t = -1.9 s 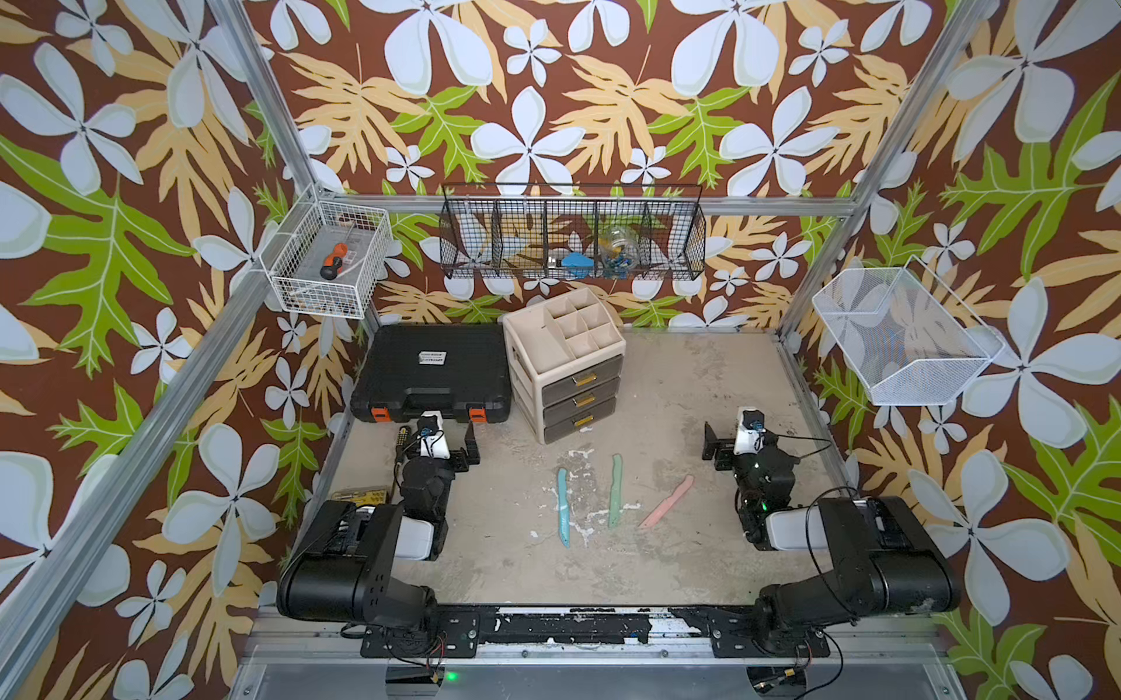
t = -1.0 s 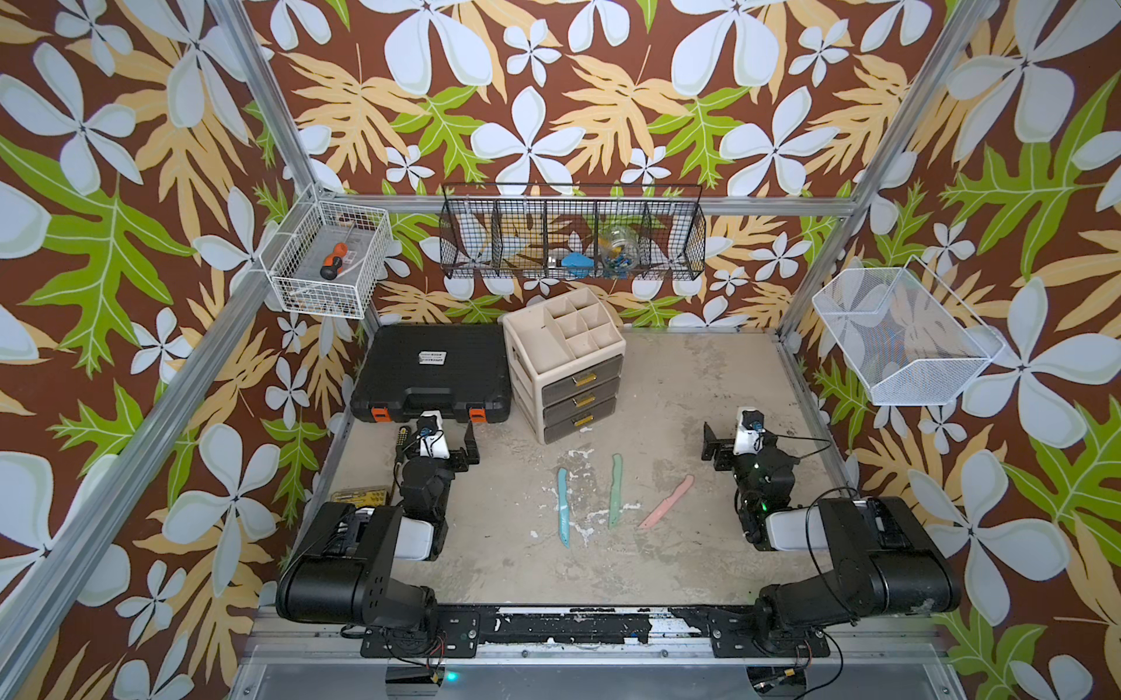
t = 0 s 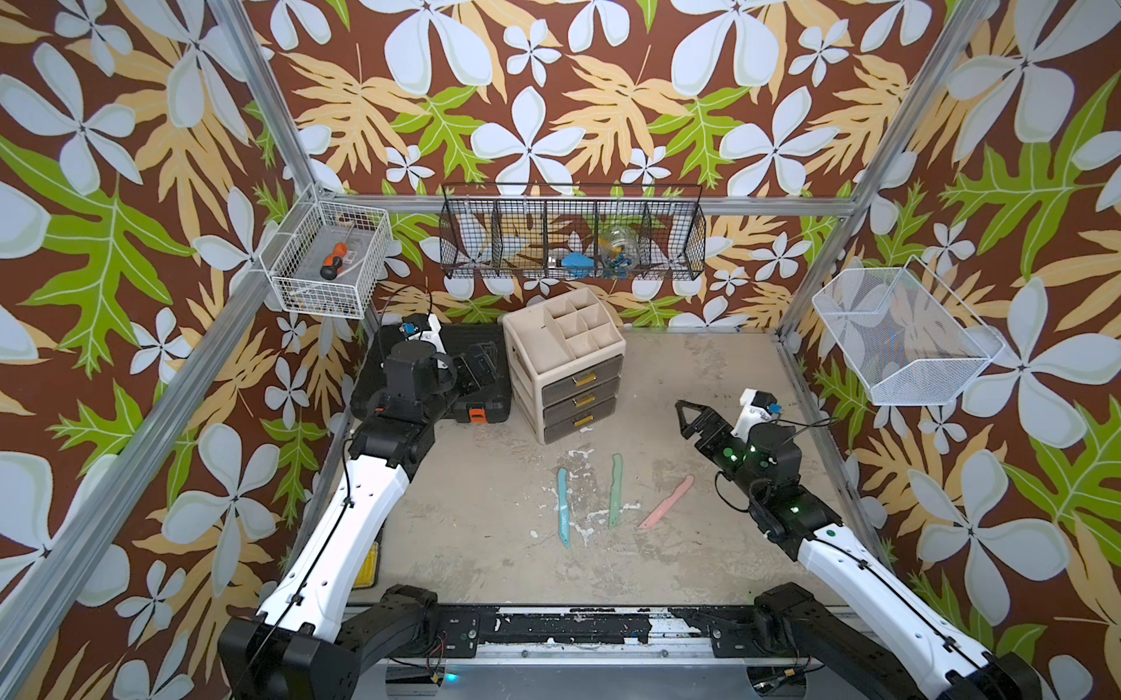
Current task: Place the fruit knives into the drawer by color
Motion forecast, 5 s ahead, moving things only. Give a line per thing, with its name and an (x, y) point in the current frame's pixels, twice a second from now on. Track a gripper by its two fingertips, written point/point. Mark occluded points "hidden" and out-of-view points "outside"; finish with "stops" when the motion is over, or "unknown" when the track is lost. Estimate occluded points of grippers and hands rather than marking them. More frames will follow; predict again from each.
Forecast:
robot's left gripper: (450, 363)/(492, 347) (495, 376)/(530, 354) (504, 372)/(536, 354) (506, 370)/(539, 352) stops
robot's right gripper: (678, 403)/(701, 424) (629, 378)/(630, 403) (596, 378)/(598, 395) (591, 375)/(591, 385) (588, 375)/(588, 377) (589, 377)/(589, 380) (587, 370)/(586, 376) (589, 371)/(588, 377) (588, 365)/(587, 371) (587, 365)/(587, 368) (603, 384)/(602, 387)

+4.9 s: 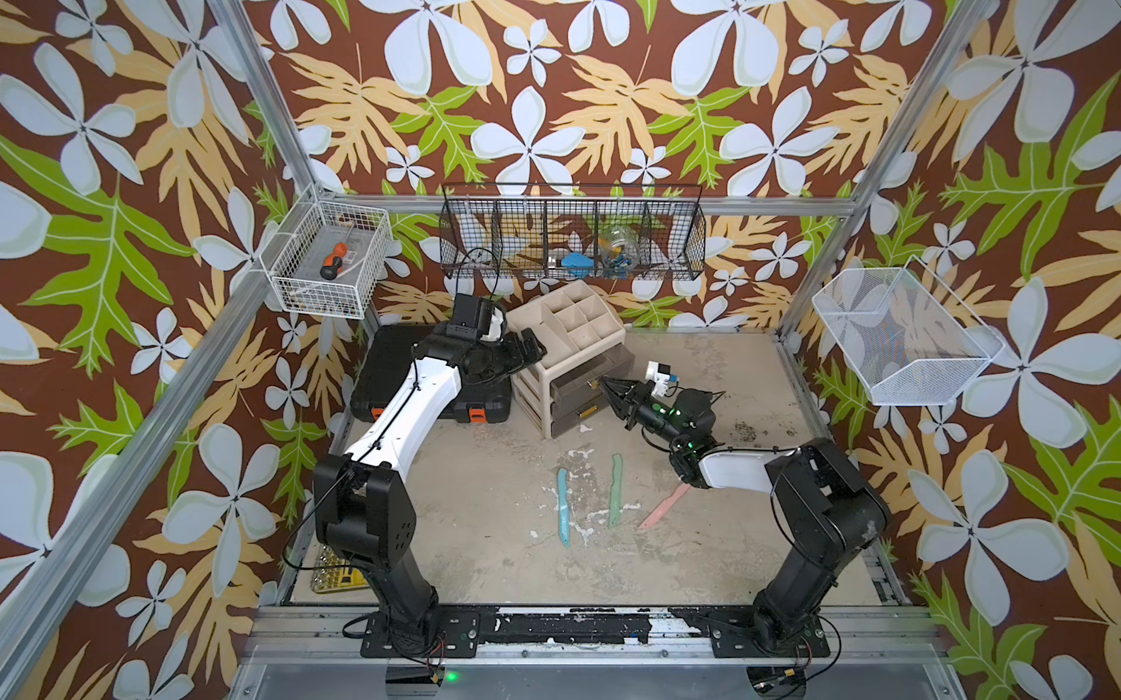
robot's left gripper: (510, 370)/(545, 351) (510, 368)/(545, 349) (510, 368)/(545, 349) (506, 360)/(543, 343) (505, 397)/(547, 389) (489, 431)/(533, 426) (496, 428)/(540, 426) (498, 428)/(543, 428) (496, 422)/(542, 422) (498, 415)/(544, 415) (501, 406)/(547, 407)
robot's right gripper: (600, 380)/(599, 383) (617, 400)/(617, 403) (630, 403)/(628, 415) (657, 449)/(666, 464) (684, 494)/(703, 509) (678, 486)/(693, 498) (666, 490)/(679, 501) (669, 497)/(679, 505) (674, 502)/(677, 504) (670, 499)/(675, 502) (672, 483)/(677, 487)

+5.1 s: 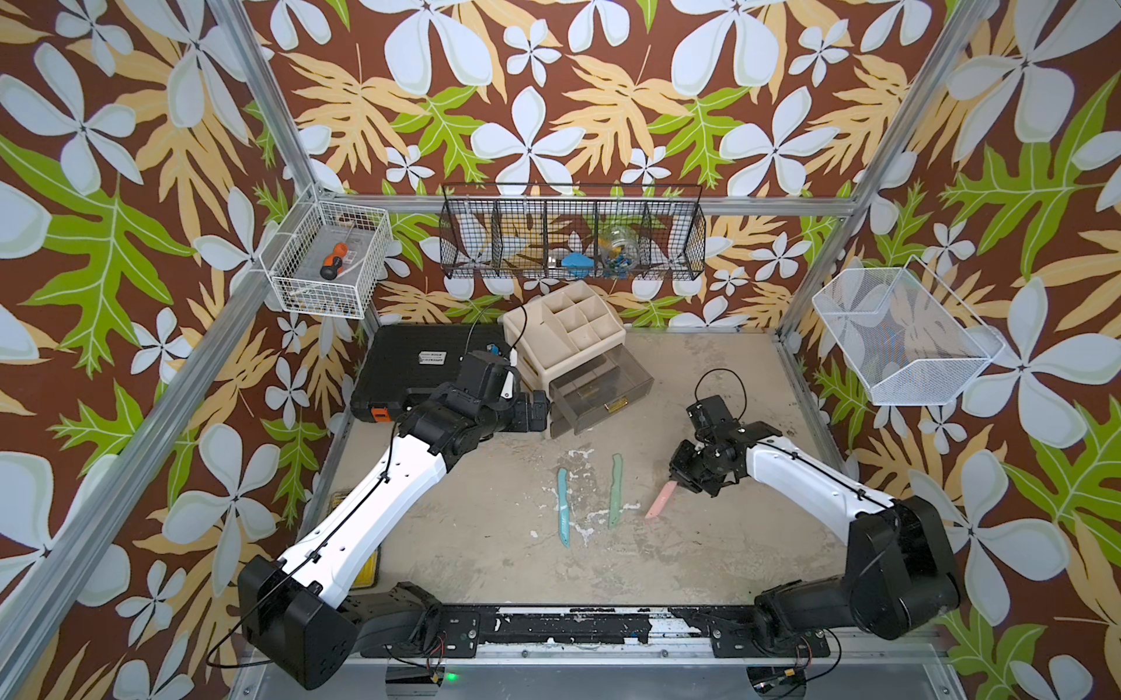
pink fruit knife: (671, 486) (663, 445) (628, 393) (602, 374) (597, 390) (597, 390) (597, 390) (599, 391) (592, 380) hidden hidden
translucent dark top drawer: (597, 385) (597, 385) (597, 385) (597, 385) (597, 385) (597, 385) (597, 385) (598, 386) (586, 374) (574, 364) (567, 359)
robot's left gripper: (502, 404)/(548, 404) (505, 392)/(551, 392) (507, 386)/(553, 386) (507, 379)/(553, 380) (519, 353)/(565, 352) (521, 355)/(555, 352) (524, 363)/(557, 360) (526, 364)/(559, 362) (524, 360)/(558, 357) stops
robot's right gripper: (672, 478)/(676, 482) (667, 436)/(671, 441) (627, 378)/(629, 384) (606, 363)/(609, 373) (615, 361)/(616, 363) (641, 413)/(641, 414) (634, 437)/(635, 438) (623, 411)/(623, 411) (610, 391)/(610, 392) (595, 378)/(595, 378) (592, 373)/(593, 383)

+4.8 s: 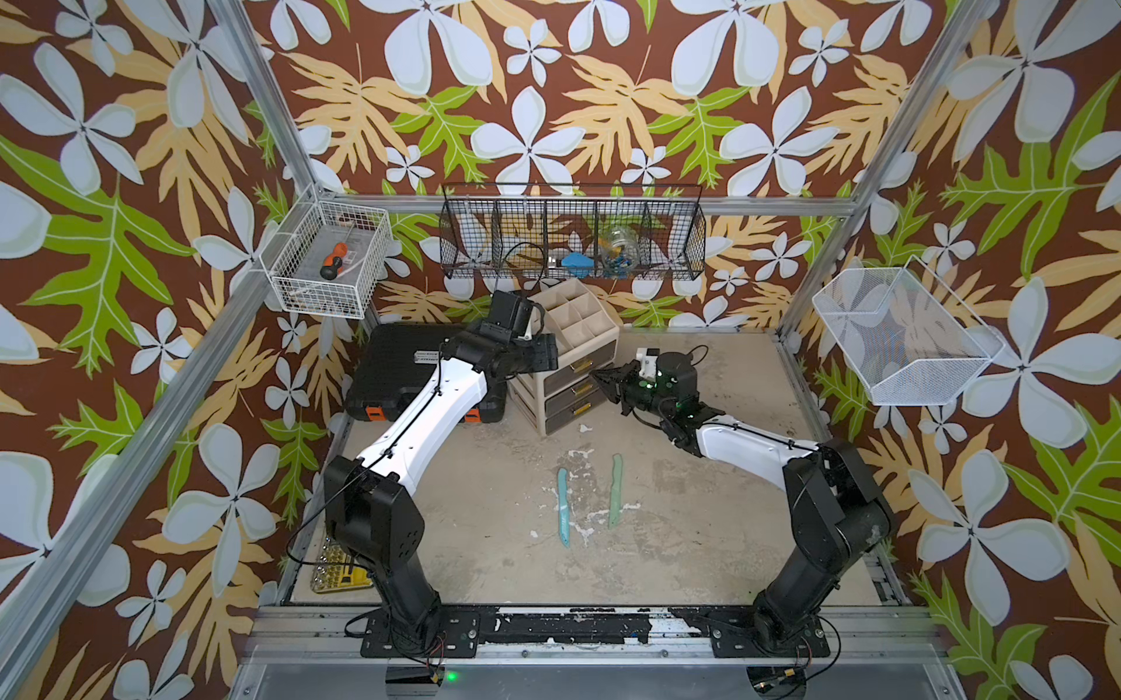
translucent dark middle drawer: (567, 383) (567, 383) (567, 383) (567, 383) (567, 383) (567, 383) (567, 383) (567, 383) (568, 383) (579, 390) (588, 396)
robot's right gripper: (591, 373)/(591, 373) (593, 385)/(596, 399) (590, 385)/(590, 394) (587, 386)/(587, 392) (587, 387)/(587, 390) (593, 398)/(593, 399) (591, 390)/(592, 400) (592, 386)/(592, 394) (592, 385)/(592, 389) (604, 396)/(604, 400) (615, 406)/(615, 409)

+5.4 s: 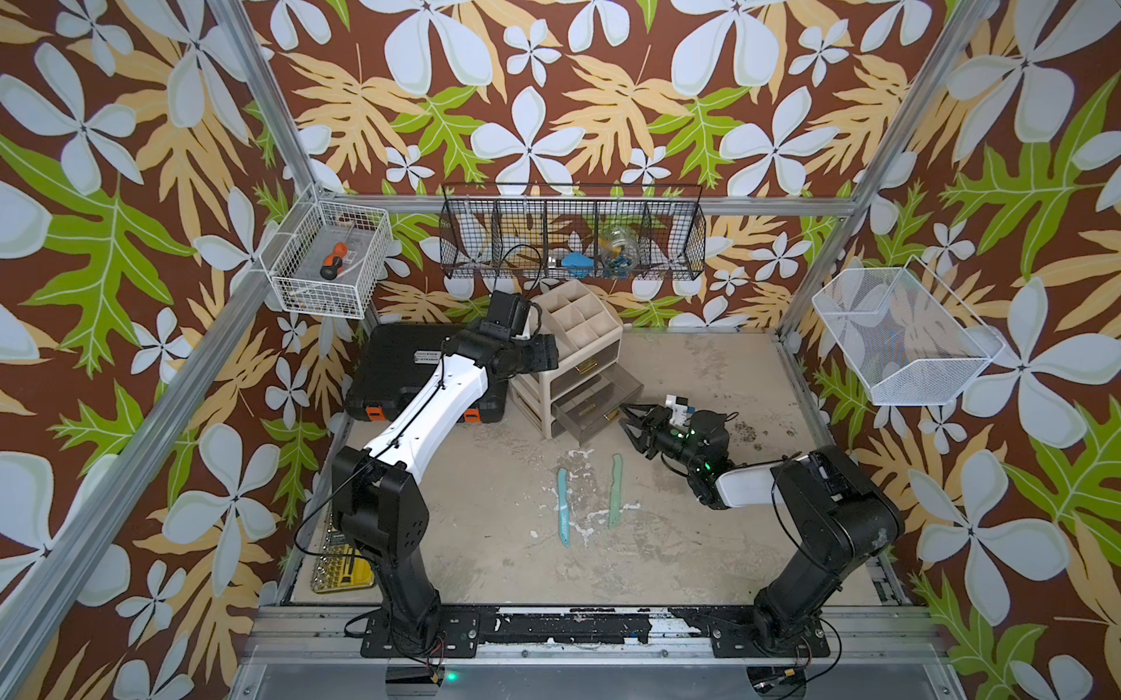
green fruit knife: (617, 490) (617, 490) (617, 490) (617, 490) (623, 494) (645, 504) (647, 506) (651, 510) (657, 515) stops
robot's left gripper: (523, 359)/(557, 354) (518, 360)/(558, 354) (501, 373)/(546, 367) (497, 408)/(542, 404) (501, 410)/(545, 407) (505, 405)/(549, 401) (509, 398)/(553, 395) (515, 401)/(558, 398) (523, 446)/(563, 446) (528, 448)/(568, 449) (535, 434)/(575, 435)
robot's right gripper: (620, 406)/(619, 420) (626, 415)/(632, 429) (620, 464)/(637, 471) (610, 472)/(627, 474) (620, 480)/(631, 480) (641, 491)/(650, 491) (642, 497)/(655, 496) (647, 502)/(659, 501) (651, 511)/(661, 511) (655, 510)/(660, 510) (659, 506)/(664, 506)

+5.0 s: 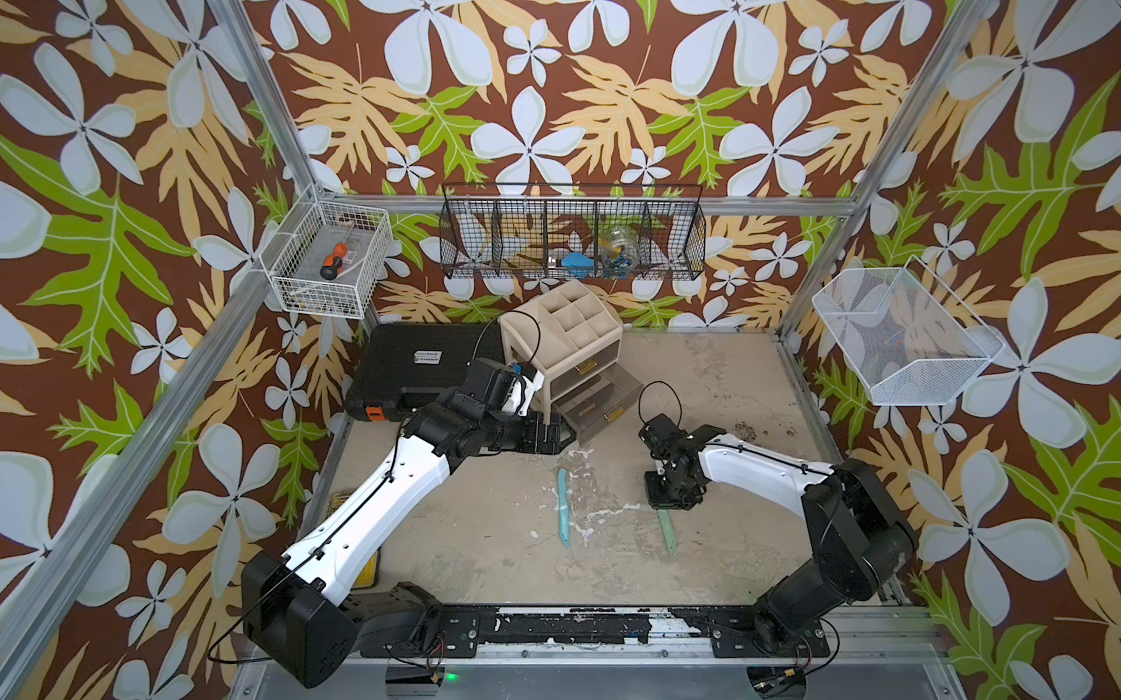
green fruit knife: (664, 516) (659, 480) (638, 430) (608, 399) (603, 397) (601, 402) (601, 402) (601, 402) (601, 402) (597, 399) (594, 395)
robot's left gripper: (535, 434)/(575, 436) (542, 416)/(582, 417) (550, 397)/(591, 397) (557, 376)/(598, 376) (557, 374)/(597, 374) (551, 361)/(594, 360) (520, 362)/(564, 356) stops
robot's right gripper: (659, 506)/(664, 506) (653, 468)/(659, 468) (636, 420)/(640, 422) (609, 392)/(611, 397) (606, 387)/(608, 395) (607, 379)/(610, 388) (628, 417)/(631, 422) (630, 439)/(630, 439) (625, 432)/(625, 433) (614, 414)/(614, 415) (605, 401)/(605, 401)

